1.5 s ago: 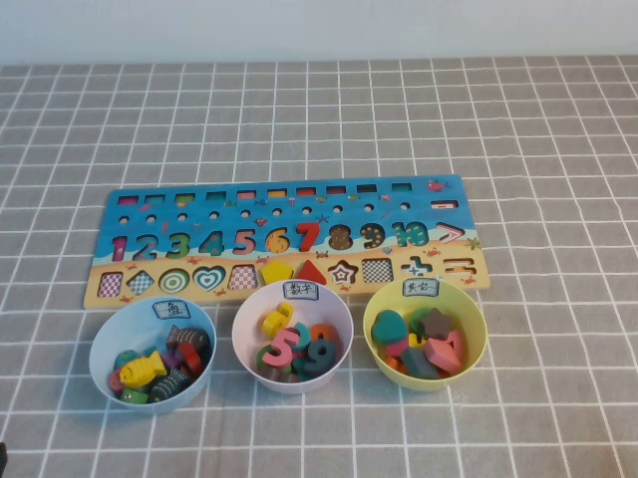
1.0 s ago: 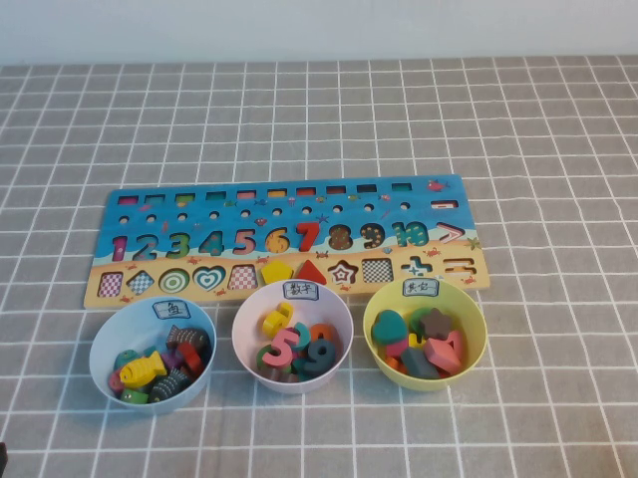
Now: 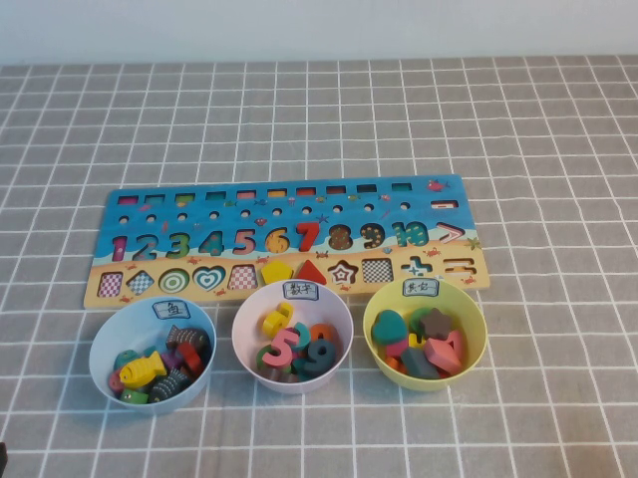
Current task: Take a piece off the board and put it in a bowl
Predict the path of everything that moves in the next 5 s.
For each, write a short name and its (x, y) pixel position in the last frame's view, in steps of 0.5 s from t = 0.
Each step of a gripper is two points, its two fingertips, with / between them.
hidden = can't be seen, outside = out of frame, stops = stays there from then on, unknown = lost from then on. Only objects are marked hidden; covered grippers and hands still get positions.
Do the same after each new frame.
robot's right gripper: outside outside outside (609, 323)/(609, 323) (409, 275)/(409, 275) (314, 245)/(316, 245) (298, 249)/(327, 242) (301, 250)/(329, 240) (303, 261)/(312, 236) (303, 256)/(305, 234) (306, 263)/(308, 234)

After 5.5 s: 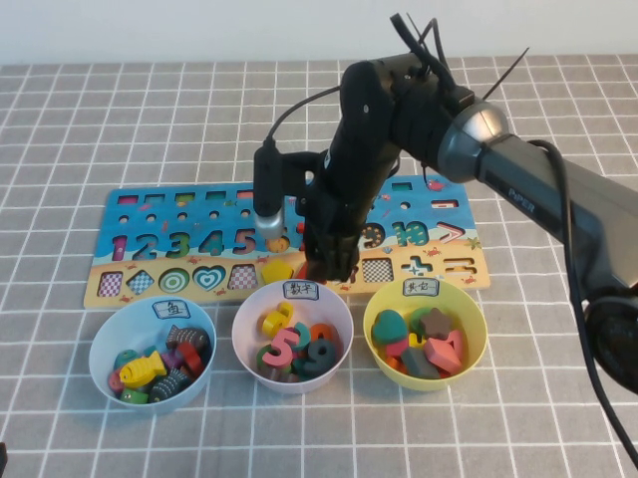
robot's right gripper: (313, 276)/(312, 244) (311, 281)/(308, 243) (312, 282)/(308, 244) (313, 291)/(310, 253) (314, 294)/(311, 262) (314, 293)/(311, 261) (310, 288)/(308, 257) (311, 289)/(308, 258) (310, 289)/(308, 258) (310, 285)/(309, 263) (311, 276)/(309, 256)

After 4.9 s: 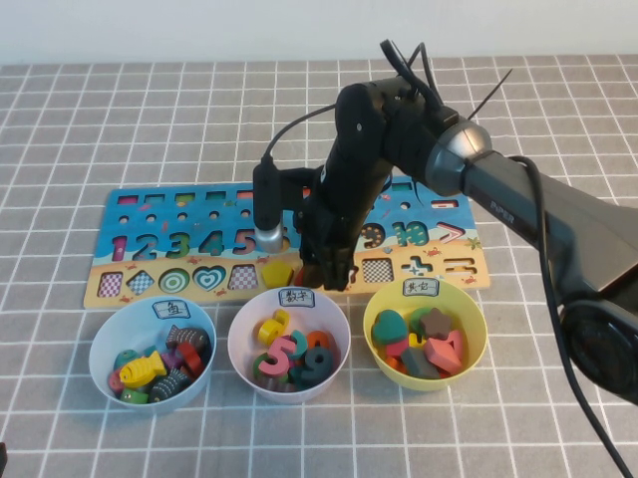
red triangle piece: (310, 273) (310, 266) (313, 198) (377, 236) (427, 306) (443, 338) (435, 346) hidden hidden (440, 361) (440, 361)
robot's right gripper: (311, 280)/(309, 260) (311, 270)/(310, 250) (316, 204)/(325, 183) (378, 241)/(401, 227) (450, 323)/(475, 308) (449, 351)/(473, 337) (433, 360)/(457, 349) (421, 351)/(445, 342) (412, 351)/(452, 336) (466, 357)/(469, 356) (572, 432)/(572, 432)

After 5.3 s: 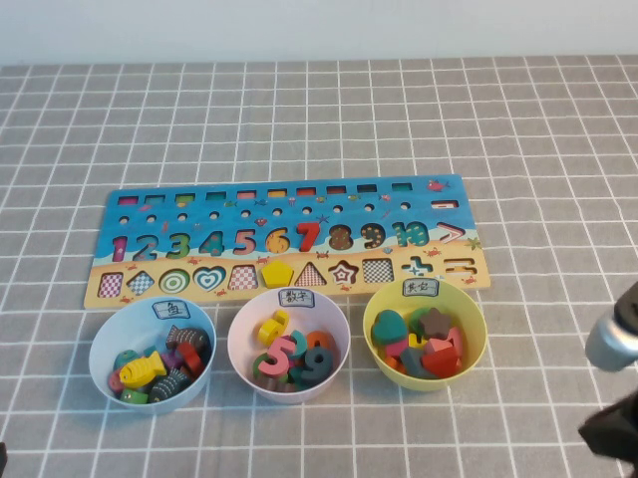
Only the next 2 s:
robot's right gripper: (595, 437)/(595, 436) outside outside outside outside

